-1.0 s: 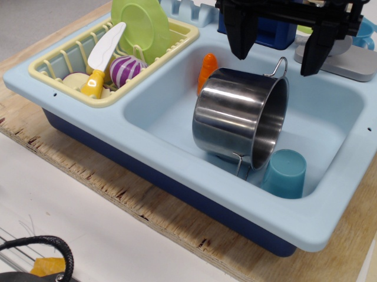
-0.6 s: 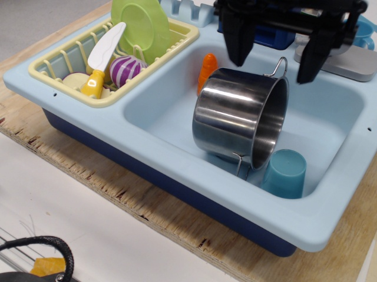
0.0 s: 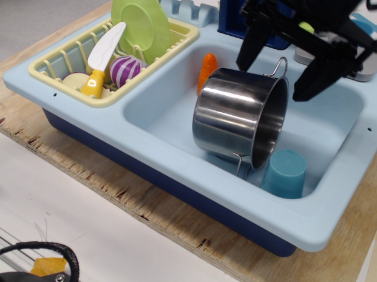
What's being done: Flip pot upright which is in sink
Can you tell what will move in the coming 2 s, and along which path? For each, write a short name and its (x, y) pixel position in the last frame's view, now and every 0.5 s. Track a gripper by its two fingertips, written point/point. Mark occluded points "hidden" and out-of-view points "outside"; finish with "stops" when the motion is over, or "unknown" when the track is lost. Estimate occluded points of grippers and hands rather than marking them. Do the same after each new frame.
steel pot with handles: (241, 118) (241, 117) (241, 115) (257, 109) (253, 107)
black robot gripper: (242, 70)/(297, 100) (237, 84)/(286, 115) (211, 90)/(265, 116) (219, 93)/(236, 99) (210, 95)/(223, 95)

